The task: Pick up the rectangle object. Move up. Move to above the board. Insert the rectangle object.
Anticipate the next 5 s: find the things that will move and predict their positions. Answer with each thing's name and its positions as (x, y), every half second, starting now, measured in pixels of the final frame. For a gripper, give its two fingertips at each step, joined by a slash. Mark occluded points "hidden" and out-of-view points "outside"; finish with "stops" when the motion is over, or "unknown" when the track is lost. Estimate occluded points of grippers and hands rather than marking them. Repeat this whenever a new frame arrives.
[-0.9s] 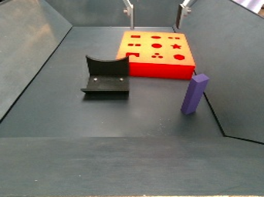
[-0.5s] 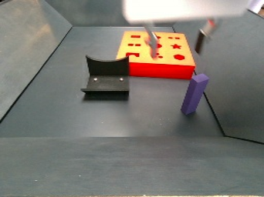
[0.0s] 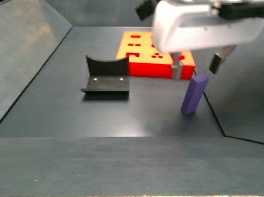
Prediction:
purple rectangular block: (195, 94) (195, 94) (197, 94) (201, 92) (205, 85) (209, 78) (219, 62) (232, 39) (246, 16) hidden hidden
gripper: (178, 78)/(210, 72) (180, 91)/(210, 84) (190, 91)/(204, 88) (194, 92)/(207, 89) (197, 92)/(210, 88) (201, 77)/(215, 73) (211, 62)/(226, 59) (226, 37)/(243, 36) (245, 5)/(262, 5) outside outside

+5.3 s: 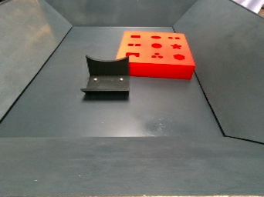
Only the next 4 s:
purple rectangular block: hidden hidden hidden hidden hidden (133, 17) (133, 22) (136, 28) (136, 35)
gripper: outside outside outside outside outside (127, 15)/(138, 16) (128, 17)/(138, 17) (131, 22)/(141, 23) (131, 32)/(140, 32)

